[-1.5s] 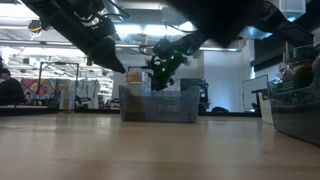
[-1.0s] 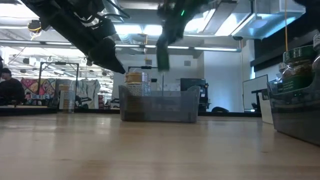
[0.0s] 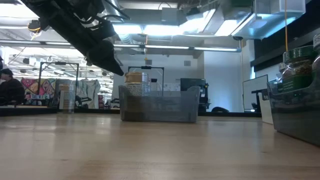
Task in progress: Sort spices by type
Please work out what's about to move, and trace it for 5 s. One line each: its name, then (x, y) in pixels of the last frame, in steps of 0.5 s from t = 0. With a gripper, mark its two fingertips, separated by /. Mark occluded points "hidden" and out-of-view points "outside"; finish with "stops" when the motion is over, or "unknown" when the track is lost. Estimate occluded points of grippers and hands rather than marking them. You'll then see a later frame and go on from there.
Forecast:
green-label spice jar with white-taped lid: (319, 78) (317, 78) (314, 78) (314, 78) (314, 78) (314, 78) (314, 78) (314, 78) (312, 78) (313, 78) (315, 78)
robot's left gripper: (118, 72)/(123, 75) (116, 73)/(123, 75) (116, 73)/(124, 74) (116, 73)/(124, 74) (116, 64)/(124, 64) (109, 58)/(117, 57) stops
robot's right gripper: outside outside outside outside outside/(304, 13) outside outside outside outside outside outside

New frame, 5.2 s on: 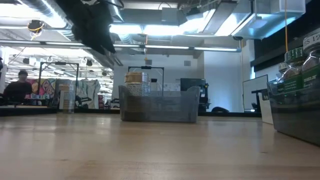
tan-lid spice jar with dark label: (66, 98) (66, 98) (66, 98) (66, 98) (68, 98) (86, 98) (93, 99) (91, 99) (92, 99) (99, 92) (129, 62)
robot's left gripper: (107, 54)/(115, 53) (77, 60)/(90, 63) (68, 74)/(82, 81) (63, 83)/(75, 93) (66, 86)/(76, 97) (81, 85)/(91, 94) (91, 79)/(100, 85) (90, 85)/(98, 91) (91, 93)/(99, 98) (97, 92)/(103, 95) (131, 55)/(136, 53)
robot's right gripper: outside (224, 47)/(225, 49) (223, 66)/(224, 62) stops

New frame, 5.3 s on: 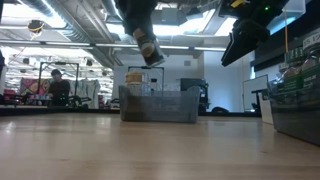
tan-lid spice jar with dark label: (149, 48) (162, 73) (161, 81) (161, 90) (161, 98) stops
robot's left gripper: (148, 45)/(154, 40) (163, 67)/(168, 64) (164, 89)/(167, 89) (163, 85)/(166, 85) (157, 54)/(158, 50) (124, 42)/(123, 38) (103, 32)/(102, 30) (92, 36)/(92, 36) (88, 48)/(88, 47) (80, 42)/(80, 42) (81, 45)/(80, 45)
robot's right gripper: (222, 65)/(222, 61) (221, 64)/(221, 61) (222, 65)/(221, 62) (221, 64)/(220, 61) (216, 60)/(216, 59) (213, 41)/(211, 44) (209, 34)/(208, 37) (237, 33)/(237, 34) (258, 32)/(258, 33) (256, 44)/(255, 44) (253, 47)/(253, 47)

